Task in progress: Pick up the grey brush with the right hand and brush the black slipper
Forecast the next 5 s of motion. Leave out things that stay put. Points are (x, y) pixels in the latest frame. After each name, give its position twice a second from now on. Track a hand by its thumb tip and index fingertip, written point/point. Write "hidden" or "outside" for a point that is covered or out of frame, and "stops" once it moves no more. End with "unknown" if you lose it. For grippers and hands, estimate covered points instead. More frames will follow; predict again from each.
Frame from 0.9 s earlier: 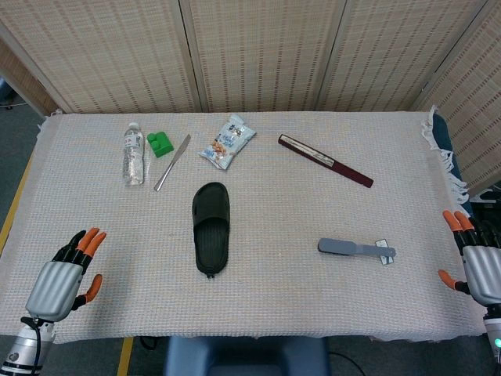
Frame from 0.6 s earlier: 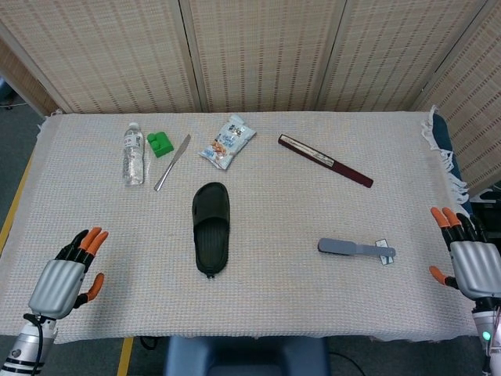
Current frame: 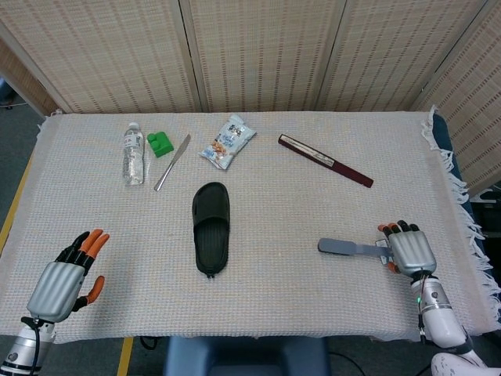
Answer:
grey brush: (355, 248) (355, 248) (355, 248) (354, 248) (354, 245) (355, 238) (346, 227) (305, 211) (257, 205) (235, 206) (250, 203)
right robot hand: (389, 265)/(380, 228) (371, 260)/(366, 239) (362, 258)/(357, 240) (360, 256)/(355, 240) (360, 252)/(355, 237) (361, 244)/(356, 229) (352, 235)/(348, 221) (310, 218)/(307, 204) (261, 211)/(258, 198) (238, 211)/(234, 199) (251, 211)/(248, 197)

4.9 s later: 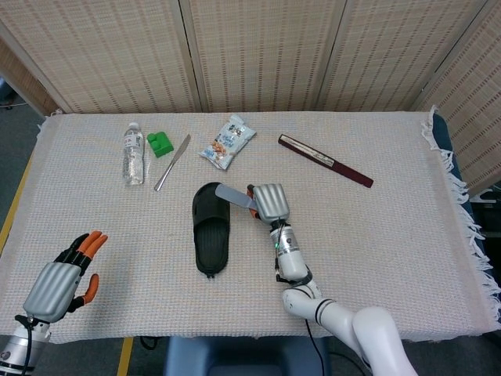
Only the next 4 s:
grey brush: (251, 203) (241, 205) (241, 207) (238, 206) (231, 204) (237, 207) (234, 206) (244, 211) (290, 215)
right robot hand: (252, 211)/(249, 197) (241, 212)/(239, 198) (241, 214)/(239, 200) (238, 214)/(236, 199) (231, 212)/(229, 197) (236, 214)/(234, 200) (232, 213)/(231, 198) (244, 218)/(241, 203) (291, 222)/(287, 207)

